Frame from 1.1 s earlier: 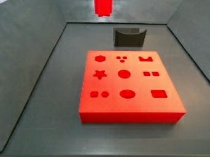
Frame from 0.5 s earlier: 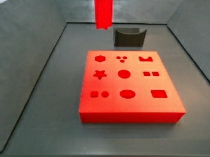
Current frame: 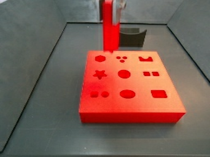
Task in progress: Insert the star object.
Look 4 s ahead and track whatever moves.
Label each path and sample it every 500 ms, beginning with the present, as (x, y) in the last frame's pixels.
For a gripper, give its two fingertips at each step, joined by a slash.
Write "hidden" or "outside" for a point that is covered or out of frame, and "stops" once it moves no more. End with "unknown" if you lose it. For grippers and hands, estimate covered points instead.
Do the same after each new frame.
red star peg: (111, 27) (107, 38) (103, 49) (100, 59) (101, 60) (101, 60) (102, 61) (99, 61) (97, 62)
robot gripper: (101, 21)/(115, 24) (97, 32)/(111, 36) (93, 43)/(107, 47) (89, 55)/(103, 59) (90, 55)/(105, 59) (91, 56)/(106, 59) (92, 56)/(108, 59) (90, 57)/(106, 58) (89, 59)/(105, 59)

